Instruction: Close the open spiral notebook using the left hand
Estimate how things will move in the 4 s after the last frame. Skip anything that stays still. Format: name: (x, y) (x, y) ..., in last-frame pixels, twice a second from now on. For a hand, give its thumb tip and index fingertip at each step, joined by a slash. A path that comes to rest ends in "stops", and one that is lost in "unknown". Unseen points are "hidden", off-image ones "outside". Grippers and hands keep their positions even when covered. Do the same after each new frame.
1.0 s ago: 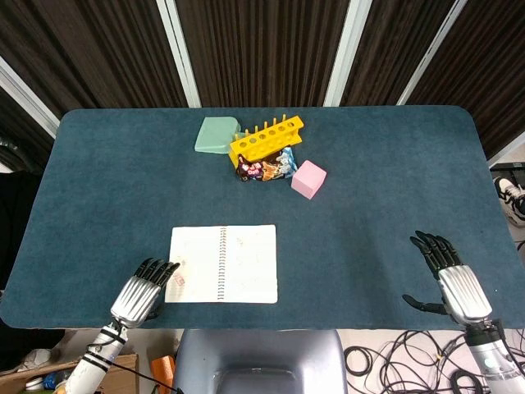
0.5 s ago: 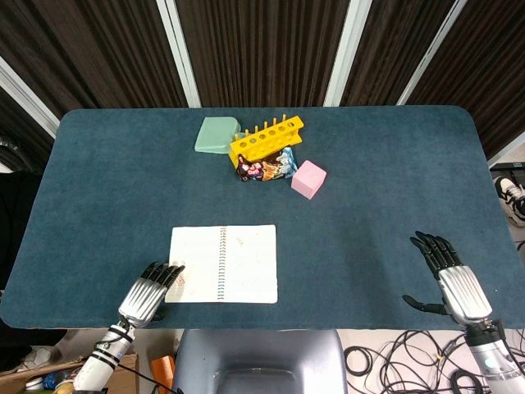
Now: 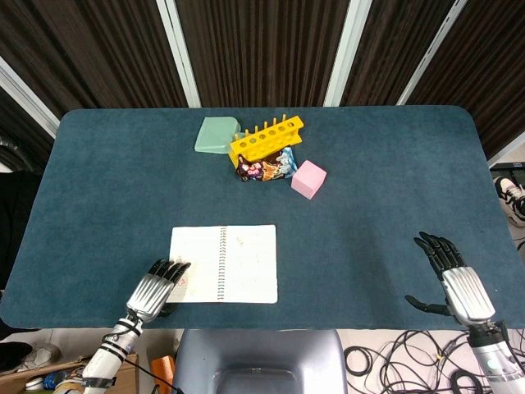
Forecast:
spiral notebook: (222, 263) (225, 262) (230, 256) (229, 252) (217, 247) (228, 248) (237, 250) stops
left robot hand: (171, 309)/(190, 263) (179, 299)/(193, 257) (183, 283)/(197, 257) (189, 274)/(201, 255) (187, 261)/(193, 249) (207, 261)/(224, 261) (231, 270)/(261, 249) (221, 257)/(235, 226) (131, 272)/(127, 233)

